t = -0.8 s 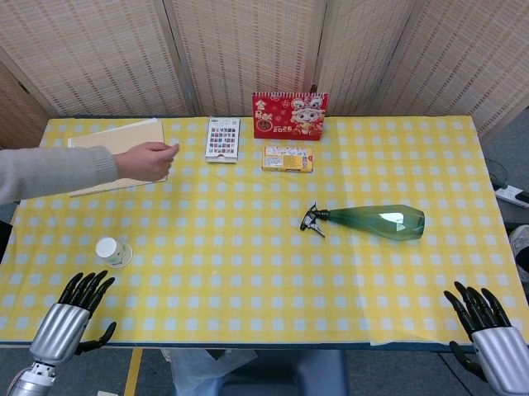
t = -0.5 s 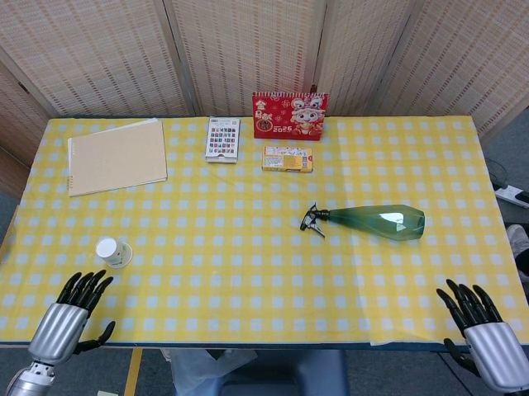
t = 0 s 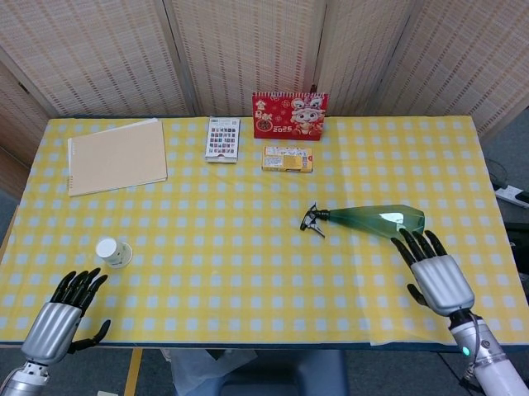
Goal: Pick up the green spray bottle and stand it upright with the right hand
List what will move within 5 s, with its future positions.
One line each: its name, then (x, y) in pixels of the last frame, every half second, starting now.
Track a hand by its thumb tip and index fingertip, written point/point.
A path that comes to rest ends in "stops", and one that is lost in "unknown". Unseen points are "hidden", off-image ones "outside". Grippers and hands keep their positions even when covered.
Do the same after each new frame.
green spray bottle: (374, 221) (374, 221) (374, 221) (373, 220) (368, 212) (351, 194) (359, 196) (365, 207) (366, 212) (370, 214) (371, 216)
left robot hand: (108, 320)/(107, 276) (101, 318)/(98, 273) (95, 316)/(91, 271) (92, 314)/(87, 269) (90, 314)/(85, 269) (93, 314)/(88, 270) stops
right robot hand: (409, 285)/(392, 238) (383, 255)/(370, 213) (365, 236)/(355, 198) (361, 232)/(352, 197) (356, 223)/(350, 192) (341, 202)/(350, 175) (352, 205)/(366, 181) (360, 215)/(373, 193) (360, 220)/(374, 197) (363, 224)/(381, 191) (369, 227)/(390, 186)

